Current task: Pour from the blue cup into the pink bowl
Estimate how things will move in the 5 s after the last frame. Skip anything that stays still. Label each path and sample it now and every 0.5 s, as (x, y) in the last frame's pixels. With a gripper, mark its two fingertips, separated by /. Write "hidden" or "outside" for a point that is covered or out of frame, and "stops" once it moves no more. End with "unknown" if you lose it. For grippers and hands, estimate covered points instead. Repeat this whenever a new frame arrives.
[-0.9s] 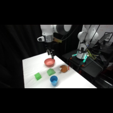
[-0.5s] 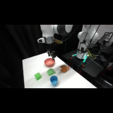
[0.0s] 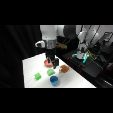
blue cup: (54, 81) (54, 81) (54, 81) (54, 81) (54, 81) (53, 81) (50, 73) (49, 64) (51, 59) (53, 57) (53, 58)
gripper: (49, 63)/(55, 68) (51, 71)/(57, 78) (53, 77)/(59, 84) (55, 80)/(61, 87) (56, 83)/(59, 87) (55, 84)/(55, 84) (51, 75)/(52, 76) (50, 64)/(50, 64) (51, 59)/(52, 59) (53, 56)/(54, 56) (54, 57)/(54, 57)

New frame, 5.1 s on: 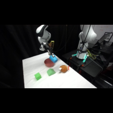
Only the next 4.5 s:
blue cup: (53, 59) (51, 54) (50, 55) (49, 58) (52, 64) (51, 70) (49, 75) (49, 77) (49, 78) (49, 79)
gripper: (54, 57)/(54, 57) (52, 53)/(52, 53) (50, 54)/(50, 53) (50, 56)/(50, 56) (54, 64)/(54, 64) (52, 71)/(52, 71) (50, 78)/(50, 78) (50, 80)/(50, 80) (50, 82)/(50, 82) (50, 79)/(51, 84)

